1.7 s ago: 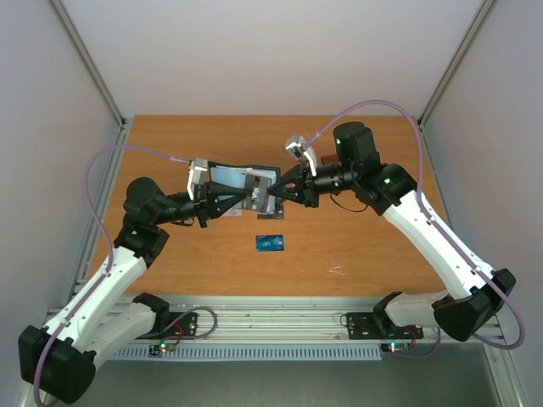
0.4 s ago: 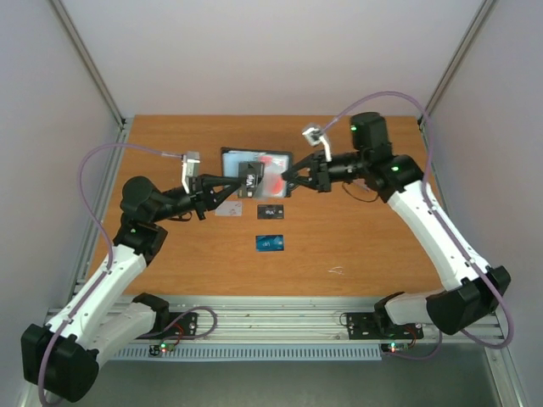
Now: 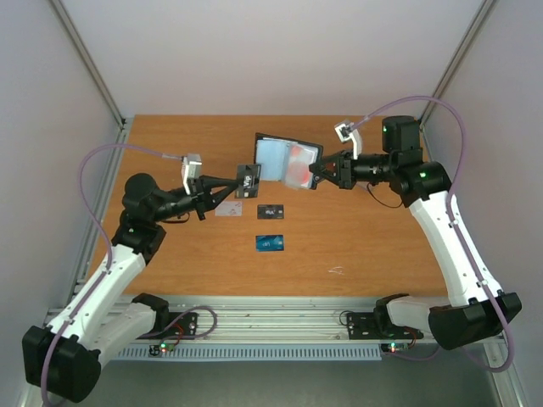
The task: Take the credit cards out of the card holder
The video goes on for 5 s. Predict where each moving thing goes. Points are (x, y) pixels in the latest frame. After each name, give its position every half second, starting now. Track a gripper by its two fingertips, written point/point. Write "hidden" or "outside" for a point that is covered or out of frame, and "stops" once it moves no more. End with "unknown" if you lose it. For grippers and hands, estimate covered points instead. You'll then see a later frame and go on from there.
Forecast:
black card holder with clear sleeves: (288, 161) (313, 160) (333, 161) (337, 163) (338, 163) (338, 164) (337, 165) (330, 169) (307, 181) (275, 199) (258, 207)
black VIP card: (248, 181) (258, 203) (268, 217) (272, 216) (271, 219) (270, 217) (271, 214) (271, 212) (271, 212) hidden hidden
white card with red circles: (300, 166) (322, 165) (339, 165) (342, 167) (344, 166) (343, 167) (342, 168) (336, 173) (316, 185) (290, 203) (277, 209)
robot's left gripper: (238, 182)/(238, 182) (249, 215)/(249, 215) (263, 216)/(263, 216) (272, 211)/(272, 211) (272, 214)/(272, 214) (270, 209)/(270, 209) (271, 204)/(271, 207) (274, 175)/(276, 189) (251, 184)/(257, 211) (254, 187)/(255, 214) (256, 210)/(256, 210)
robot's right gripper: (310, 166)/(311, 165) (333, 162)/(334, 162) (347, 162)/(348, 161) (348, 165)/(349, 165) (350, 167)/(351, 166) (350, 167)/(351, 166) (349, 167)/(350, 167) (347, 172)/(348, 171) (330, 187)/(330, 186) (302, 208)/(302, 207) (277, 213)/(278, 204)

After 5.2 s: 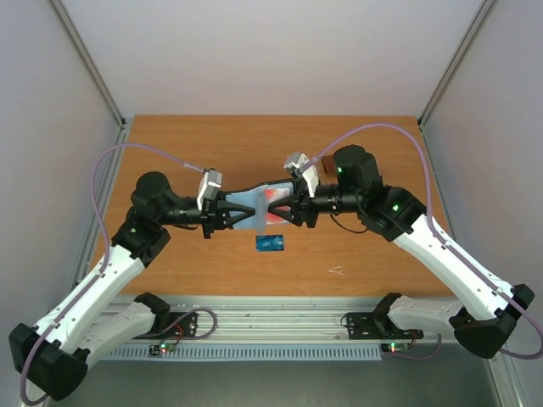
black card holder with clear sleeves: (257, 206) (254, 203) (250, 195) (247, 188) (250, 192) (255, 202) (259, 201) (275, 188) (254, 189) (242, 194) (243, 195)
white card with red circles: (277, 206) (272, 203) (267, 194) (260, 187) (265, 192) (271, 202) (274, 203) (289, 189) (267, 192) (256, 199) (257, 199)
robot's left gripper: (255, 209)/(255, 210) (253, 207)/(253, 207) (246, 179)/(257, 207) (248, 184)/(252, 191) (253, 191)/(253, 191) (256, 204)/(256, 204) (253, 201)/(254, 204) (211, 172)/(220, 176) (250, 194)/(252, 200) (247, 189)/(250, 196) (249, 193)/(249, 196)
robot's right gripper: (267, 211)/(269, 194) (257, 208)/(258, 199) (259, 188)/(259, 186) (254, 191)/(255, 189) (275, 197)/(284, 172) (282, 216)/(286, 179) (278, 206)/(278, 205) (297, 190)/(298, 189) (268, 196)/(269, 195) (260, 204)/(260, 202) (263, 203)/(263, 201)

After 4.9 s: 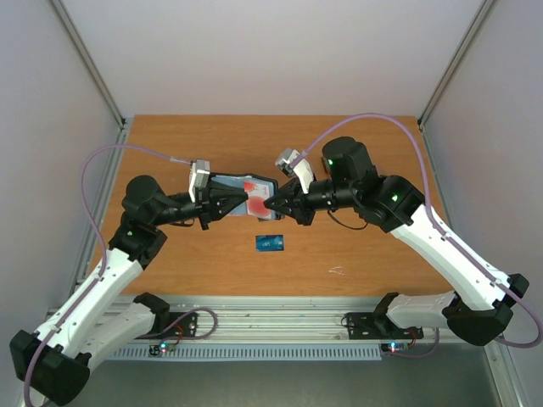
black card holder with clear sleeves: (243, 196) (244, 188) (246, 180) (248, 174) (250, 168) (249, 160) (245, 159) (240, 178) (250, 193) (257, 197) (265, 200)
white card with red circles: (257, 199) (259, 193) (261, 187) (262, 181) (264, 174) (263, 166) (260, 165) (255, 181) (263, 197) (258, 201) (251, 206)
robot's left gripper: (249, 194)/(249, 196) (249, 182)/(250, 186) (249, 175)/(250, 182) (253, 175)/(253, 180) (254, 170)/(255, 176) (253, 164)/(252, 169) (250, 159)/(250, 162) (246, 179)/(246, 179) (252, 192)/(252, 192) (246, 194)/(246, 194) (240, 198)/(240, 198)
robot's right gripper: (263, 203)/(264, 202) (263, 192)/(263, 190) (266, 189)/(266, 187) (269, 187)/(269, 185) (271, 178)/(271, 176) (270, 173)/(270, 171) (266, 170)/(266, 168) (260, 187)/(260, 185) (259, 193)/(259, 187) (267, 204)/(266, 197) (278, 203)/(278, 201)

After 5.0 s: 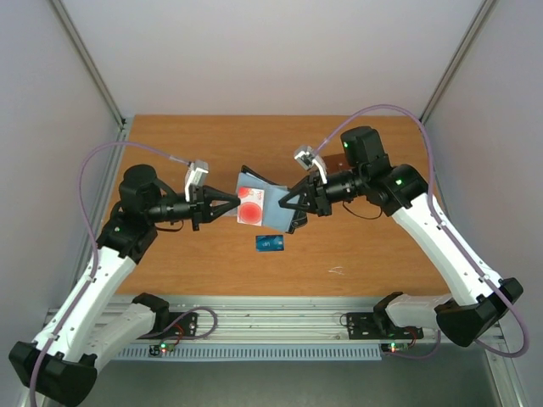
black card holder with clear sleeves: (266, 200) (298, 189) (307, 189) (312, 186) (309, 183) (309, 183) (300, 196) (288, 212) (276, 226) (262, 228) (254, 226)
white card with red circles: (250, 206) (232, 241) (221, 248) (225, 238) stops
robot's left gripper: (240, 200)/(240, 200) (228, 236)/(228, 236) (221, 243)/(221, 243) (229, 233)/(229, 233) (230, 237)/(230, 237) (230, 230)/(230, 232) (233, 227)/(232, 235) (234, 194)/(244, 219) (240, 202)/(247, 229) (251, 228)/(251, 230) (247, 218)/(247, 219)
robot's right gripper: (279, 203)/(279, 201) (307, 190)/(307, 189) (313, 189)/(313, 188) (316, 184)/(317, 183) (315, 182)/(315, 181) (315, 182)/(315, 181) (317, 182)/(317, 180) (313, 187)/(314, 186) (285, 225)/(285, 224) (268, 225)/(266, 217) (283, 217)/(282, 200)

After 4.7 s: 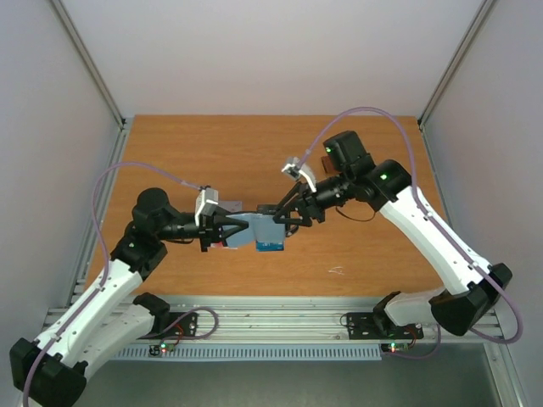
black card holder with clear sleeves: (255, 229) (254, 224) (251, 218) (249, 211) (250, 209) (251, 209) (252, 209) (252, 209) (252, 208) (248, 199) (244, 189)
robot's left gripper: (249, 222)/(249, 223) (247, 217)/(247, 218) (247, 215)/(247, 216) (246, 199)/(247, 200) (246, 199)/(247, 200) (247, 199)/(247, 200) (247, 200)/(247, 201) (248, 202)/(248, 202) (250, 204)/(250, 204) (241, 184)/(253, 204) (229, 181)/(251, 198)
robot's right gripper: (276, 221)/(274, 205) (285, 216)/(285, 199) (282, 220)/(282, 198) (261, 233)/(261, 204) (271, 229)/(272, 202) (277, 218)/(278, 205) (281, 219)/(282, 208) (285, 216)/(286, 208) (264, 216)/(266, 202) (259, 197)/(260, 195) (260, 188)/(261, 186)

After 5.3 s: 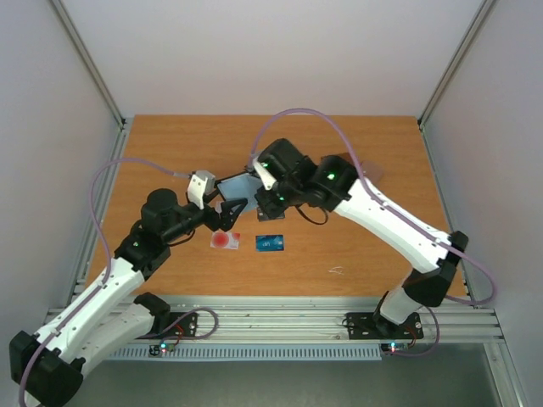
black card holder with clear sleeves: (243, 192) (249, 208) (247, 204) (248, 202) (249, 199) (249, 198) (249, 198) (249, 198) (248, 199) (245, 199) (241, 200)
robot's left gripper: (224, 185)/(247, 200) (242, 193)/(251, 220) (248, 202)/(249, 208) (247, 202)/(248, 202) (247, 202)/(248, 202) (247, 201)/(248, 202) (247, 202)/(248, 203) (248, 203)/(248, 203) (249, 203)/(249, 204) (249, 200)/(249, 201) (249, 199)/(249, 200)
robot's right gripper: (258, 198)/(259, 196) (261, 217)/(261, 215) (258, 214)/(259, 208) (280, 209)/(283, 195) (281, 198)/(284, 189) (276, 200)/(280, 186) (281, 197)/(285, 183) (279, 198)/(283, 184) (272, 200)/(276, 186) (263, 206)/(264, 196) (256, 211)/(254, 200)

